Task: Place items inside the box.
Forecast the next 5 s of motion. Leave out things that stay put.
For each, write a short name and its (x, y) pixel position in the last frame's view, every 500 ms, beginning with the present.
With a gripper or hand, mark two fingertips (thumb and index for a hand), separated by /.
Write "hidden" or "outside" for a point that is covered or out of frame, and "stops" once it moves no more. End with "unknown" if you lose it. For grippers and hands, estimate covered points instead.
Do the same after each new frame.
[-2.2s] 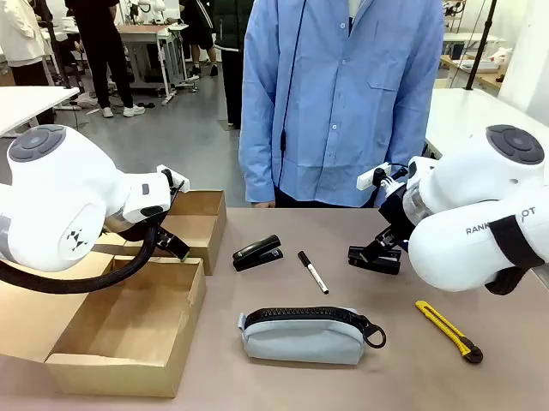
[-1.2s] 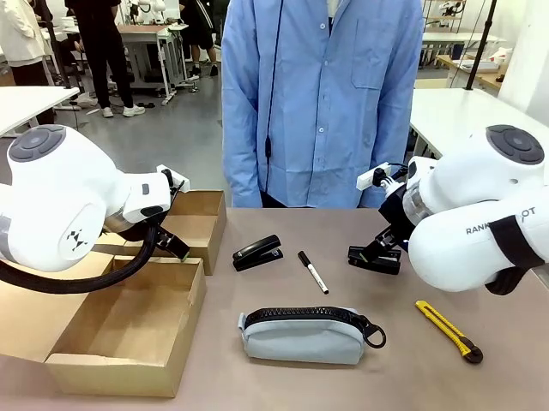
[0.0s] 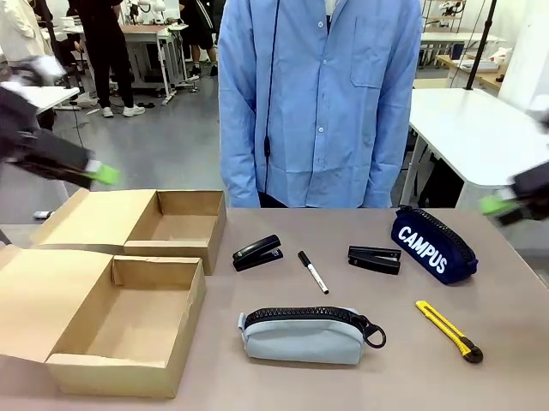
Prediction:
yellow utility knife: (449, 332) (449, 332) (449, 332) (449, 332) (449, 332) (423, 298) (331, 217) (213, 203) (167, 223) (165, 228) (165, 230)
hand on the left: outside outside outside outside outside (251, 207)/(244, 214) (266, 186)/(259, 193) (213, 202)/(204, 210) outside outside outside
hand on the right: outside outside outside (367, 218)/(371, 231) (408, 274)/(424, 295) (415, 297)/(436, 320) (331, 206)/(332, 224) (317, 183)/(314, 194) (340, 202)/(339, 210) (340, 208)/(343, 219) outside
robot's left gripper: (110, 183)/(91, 186) outside outside outside stops
robot's right gripper: (505, 224)/(489, 208) outside outside outside outside outside outside outside (508, 295)/(509, 315) (478, 310)/(482, 341) (331, 296)/(319, 332)

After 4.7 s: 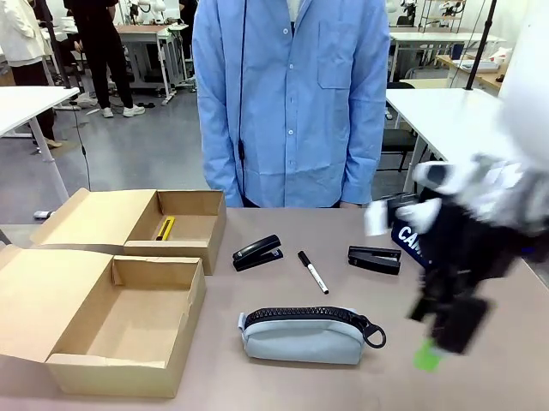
black stapler: (257, 253) (257, 253) (257, 253) (257, 253) (257, 253) (268, 227) (270, 196) (246, 180) (198, 191) (183, 227) (178, 227)
light gray pencil case: (305, 336) (305, 336) (305, 336) (305, 336) (305, 336) (305, 343) (308, 342) (323, 316) (329, 297) (326, 302) (196, 281)
hand on the left: outside outside outside outside (265, 221)/(258, 241) (274, 214)/(265, 231) (278, 194)/(269, 207) (243, 174)/(240, 194) (195, 186)/(183, 202) (196, 221)/(180, 228) (188, 219)/(171, 228)
robot's right gripper: (411, 322)/(415, 364) (307, 277)/(292, 310) (305, 291)/(298, 329) (306, 314)/(303, 351) (309, 338)/(309, 346) (311, 344)/(311, 345) (312, 343)/(312, 346) (330, 323)/(328, 325) (321, 284)/(317, 283) (321, 298)/(317, 297) (200, 266)/(194, 263)

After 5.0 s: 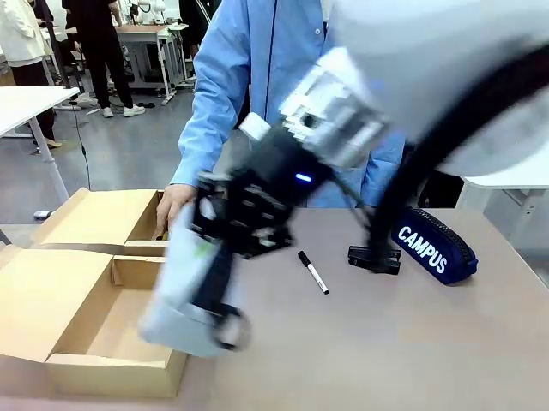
white marker with black cap: (313, 272) (313, 272) (313, 272) (313, 272) (313, 272) (313, 272) (313, 272) (313, 272) (300, 251) (279, 215) (203, 214)
light gray pencil case: (196, 281) (115, 291) (112, 291) (104, 297) (103, 308) (110, 318) (112, 317) (114, 315) (116, 313) stops
hand on the left: (188, 219)/(171, 228) (210, 199)/(197, 207) (222, 194)/(212, 203) outside outside outside outside (323, 257)/(325, 282) (309, 237)/(311, 258) (287, 203)/(289, 217) (213, 203)/(209, 215)
hand on the right: outside (351, 213)/(355, 223) (342, 212)/(347, 223) (339, 210)/(343, 221) outside outside outside (376, 212)/(380, 223) outside outside outside
robot's right gripper: (200, 266)/(194, 263) (126, 273)/(121, 270) (121, 277)/(116, 274) (114, 278)/(109, 276) (110, 292)/(105, 290) (118, 311)/(114, 310) (121, 315)/(117, 313) (136, 317)/(105, 308) (144, 318)/(100, 306) (143, 292)/(94, 276) (193, 297)/(137, 266)

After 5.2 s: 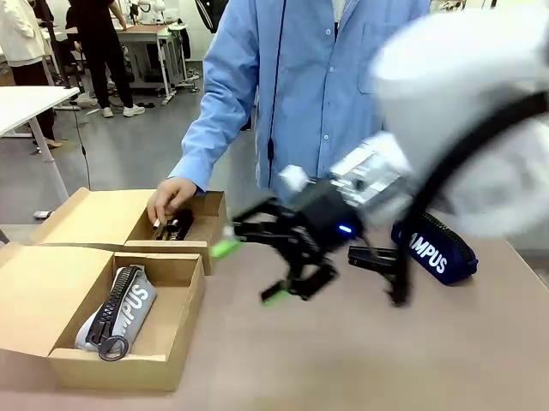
white marker with black cap: (158, 223) (161, 227) (165, 232) stops
navy CAMPUS pencil case: (434, 246) (434, 246) (434, 246) (434, 246) (434, 246) (434, 246) (434, 246) (434, 246) (434, 246) (434, 245) (419, 232)
hand on the left: (169, 212)/(162, 223) (208, 193)/(204, 203) (248, 174)/(246, 183) outside outside outside outside outside outside outside outside
hand on the right: outside outside outside outside outside (343, 210)/(348, 221) (345, 211)/(350, 222) (352, 211)/(356, 222) (391, 208)/(404, 220) (429, 210)/(453, 222) (414, 220)/(437, 230)
robot's right gripper: (245, 299)/(200, 257) (250, 300)/(206, 257) (250, 300)/(206, 257) (277, 306)/(238, 260) (383, 242)/(370, 185) outside outside outside outside (499, 268)/(494, 225) outside

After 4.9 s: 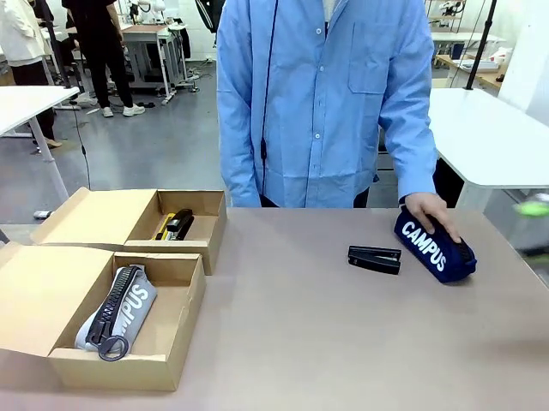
navy CAMPUS pencil case: (435, 244) (356, 184) (243, 180) (196, 200) (198, 216) (200, 222) stops
hand on the left: outside (317, 157)/(311, 167) (230, 155)/(218, 162) (193, 180)/(178, 186) (202, 202)/(186, 201) (207, 213)/(189, 214) (233, 211)/(221, 218) outside outside outside (206, 189)/(194, 191)
hand on the right: (431, 231)/(459, 241) (346, 176)/(352, 186) (342, 183)/(347, 191) (354, 202)/(358, 213) (357, 212)/(362, 222) (356, 213)/(360, 223) (350, 213)/(354, 223) outside outside outside (301, 174)/(302, 182)
robot's right gripper: (532, 258)/(535, 215) outside outside (541, 233)/(524, 216) (395, 242)/(372, 256) (392, 257)/(374, 276) (380, 240)/(376, 265) (372, 245)/(373, 269) (374, 255)/(375, 278) (374, 260)/(374, 277) (375, 261)/(375, 269)

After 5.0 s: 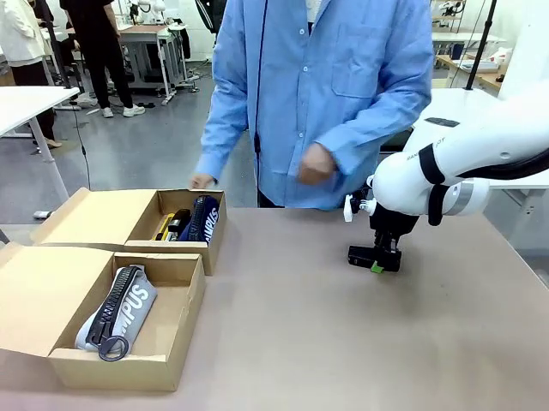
black stapler: (374, 259) (374, 259) (385, 270) (397, 278) (320, 302) (295, 296) (290, 270) (283, 255) (284, 256) (271, 254) (233, 253)
cardboard box with hinged lid: (136, 228) (136, 228) (166, 212) (175, 228) stops
hand on the left: (206, 189)/(194, 191) (135, 174)/(132, 190) (154, 135)/(148, 146) (221, 181)/(205, 184) (222, 187)/(211, 190) (222, 189)/(212, 192) (221, 188)/(212, 192) (222, 190)/(213, 194) (230, 185)/(223, 191) (240, 175)/(235, 184) outside
hand on the right: (301, 174)/(302, 182) (201, 218)/(190, 235) (207, 226)/(194, 242) (202, 208)/(208, 229) (205, 214)/(209, 233) (205, 216)/(208, 234) (204, 216)/(208, 234) (204, 219)/(207, 236) (214, 217)/(216, 234) (226, 210)/(228, 229) outside
robot's right gripper: (375, 261)/(375, 269) (375, 259)/(375, 270) (389, 273)/(389, 283) (397, 288)/(391, 291) (294, 315)/(280, 316) (298, 311)/(284, 311) (285, 268)/(271, 260) (278, 266)/(264, 257) (281, 264)/(266, 255) (282, 265)/(267, 255) (266, 268)/(251, 258)

